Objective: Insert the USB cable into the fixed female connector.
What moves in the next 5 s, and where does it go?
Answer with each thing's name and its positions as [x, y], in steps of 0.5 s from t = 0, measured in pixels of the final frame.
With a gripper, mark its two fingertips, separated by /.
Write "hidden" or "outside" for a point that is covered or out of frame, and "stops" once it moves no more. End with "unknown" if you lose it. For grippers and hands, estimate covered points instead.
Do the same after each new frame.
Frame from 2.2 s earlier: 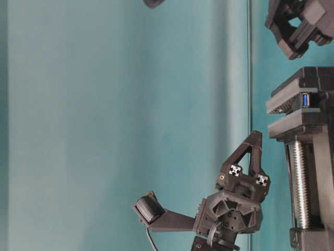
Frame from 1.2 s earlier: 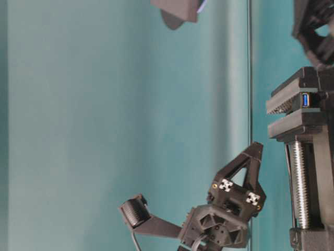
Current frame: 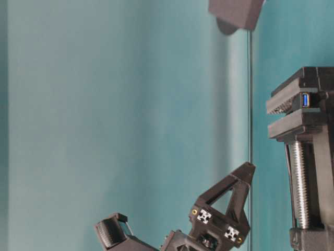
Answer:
left gripper: [252, 165]/[248, 163] [255, 167]/[251, 165] [256, 169]/[252, 167] [248, 187]/[243, 184] [234, 234]/[225, 229] [208, 250]/[202, 248] outside outside outside outside outside

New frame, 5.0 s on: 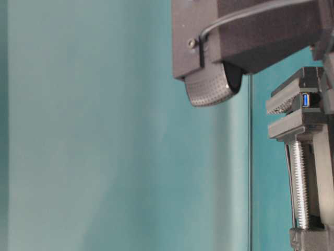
right gripper: outside outside outside [316, 104]/[315, 94] [314, 104]/[313, 94] [313, 104]/[312, 94] [312, 104]/[310, 94] [310, 104]/[309, 94] stops

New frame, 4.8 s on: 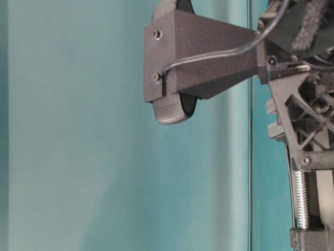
right gripper: [308, 104]/[307, 94] [308, 104]/[307, 94] [308, 104]/[307, 94] [308, 104]/[307, 93] [307, 105]/[306, 93] [311, 115]/[308, 84] [319, 122]/[314, 82] [324, 117]/[311, 73] outside outside outside

